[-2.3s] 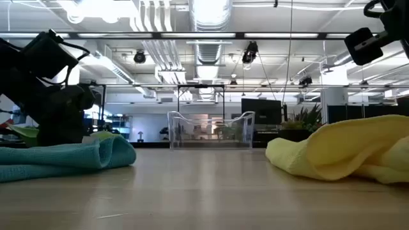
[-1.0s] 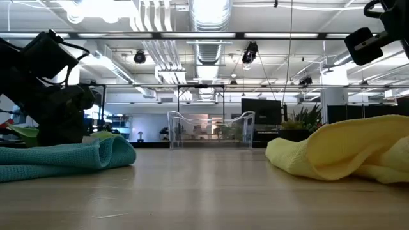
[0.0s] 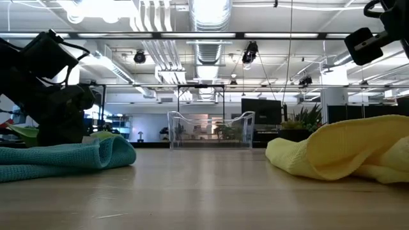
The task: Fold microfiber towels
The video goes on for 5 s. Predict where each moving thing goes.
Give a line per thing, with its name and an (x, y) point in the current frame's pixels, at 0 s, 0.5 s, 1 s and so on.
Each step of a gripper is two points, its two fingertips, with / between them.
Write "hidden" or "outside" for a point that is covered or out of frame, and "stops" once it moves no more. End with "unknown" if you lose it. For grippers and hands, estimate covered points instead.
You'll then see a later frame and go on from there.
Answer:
robot's left gripper: (94, 154)/(94, 154) (94, 154)/(94, 154) (94, 154)/(94, 154) (136, 69)/(136, 69) (133, 35)/(133, 35) outside (82, 19)/(82, 19) (167, 70)/(167, 70) (206, 20)/(206, 20) outside (236, 41)/(236, 41)
robot's right gripper: outside (330, 21)/(330, 21) (313, 48)/(313, 48) (328, 6)/(328, 6) outside (270, 5)/(270, 5) (272, 4)/(272, 4) (319, 42)/(319, 42) (320, 51)/(320, 51) (327, 57)/(327, 57) (326, 56)/(326, 56)

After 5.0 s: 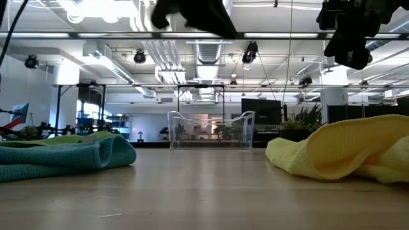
yellow microfiber towel: (348, 151) (348, 151) (348, 151) (348, 151) (348, 151) (348, 152) (348, 154) (350, 152) (355, 108) (298, 68) (250, 54)
robot's left gripper: (236, 41)/(236, 41) (287, 29)/(287, 29) outside outside outside outside outside outside outside outside outside
robot's right gripper: (326, 56)/(326, 56) (318, 60)/(318, 60) (324, 51)/(324, 51) (347, 26)/(347, 26) (361, 21)/(361, 21) (364, 21)/(364, 21) (364, 21)/(364, 21) (364, 21)/(364, 21) (362, 18)/(362, 18) outside outside

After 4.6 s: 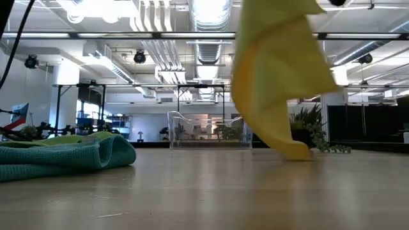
yellow microfiber towel: (279, 64) (243, 51) (229, 40) (224, 25) (217, 16) (222, 19) (220, 18) (219, 18) (218, 17) (224, 14) (233, 13)
robot's right gripper: outside outside outside outside/(263, 0) outside/(239, 6) outside/(229, 10) outside/(235, 6) outside/(237, 4) outside/(234, 5) (224, 11)/(229, 16) (265, 5)/(265, 5)

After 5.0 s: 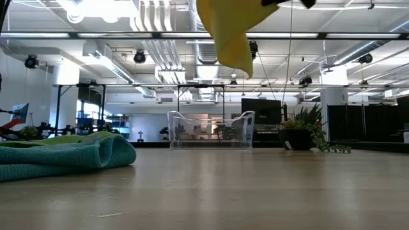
yellow microfiber towel: (233, 13) (257, 14) (261, 26) (265, 37) (265, 57) (255, 95) (276, 95) (277, 78) (272, 60) (262, 50) (284, 119)
robot's left gripper: outside outside outside outside outside (177, 27)/(177, 27) (178, 21)/(178, 21) (187, 22)/(187, 22) (181, 0)/(181, 0) outside (177, 70)/(177, 70)
robot's right gripper: (265, 5)/(265, 5) outside outside outside outside (337, 26)/(337, 26) outside (401, 44)/(401, 44) (360, 10)/(360, 10) outside outside

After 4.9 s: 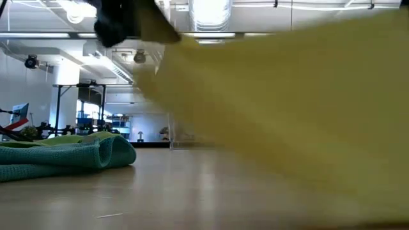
yellow microfiber towel: (294, 112) (246, 148) (244, 153) (243, 157) stops
teal microfiber towel: (64, 159) (64, 159) (64, 159) (64, 159) (64, 159) (59, 159) (36, 156) (29, 129) (17, 137) (6, 147) (6, 147)
robot's left gripper: (180, 48)/(180, 48) (166, 103)/(166, 103) (155, 123)/(155, 123) (155, 119)/(159, 123) (133, 119)/(136, 121) (33, 146)/(25, 135) outside outside outside outside outside
robot's right gripper: outside (364, 116)/(364, 116) (333, 132)/(333, 132) (311, 120)/(316, 121) (317, 69)/(319, 81) (333, 56)/(331, 67) (379, 70)/(368, 83) outside/(407, 107) outside/(407, 133) outside/(395, 121) outside/(404, 142)

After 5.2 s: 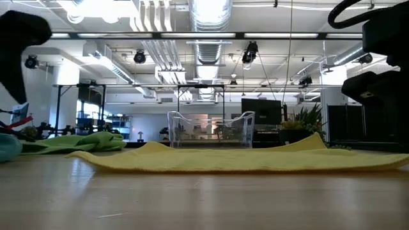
yellow microfiber towel: (243, 158) (243, 158) (243, 158) (243, 158) (243, 158) (243, 158) (243, 158) (243, 158) (240, 150) (235, 137) (238, 142)
robot's left gripper: (28, 101)/outside (101, 129)/(52, 147) (123, 137)/(82, 162) (116, 137)/(99, 147) (105, 139)/(104, 139) (97, 143)/(97, 143) (97, 143)/(97, 143) (86, 146)/(86, 146) (63, 132)/(63, 132) (39, 98)/(39, 98) (76, 96)/(76, 96)
robot's right gripper: outside/(406, 146) outside/(389, 104) outside outside outside outside outside/(405, 142) outside outside outside outside

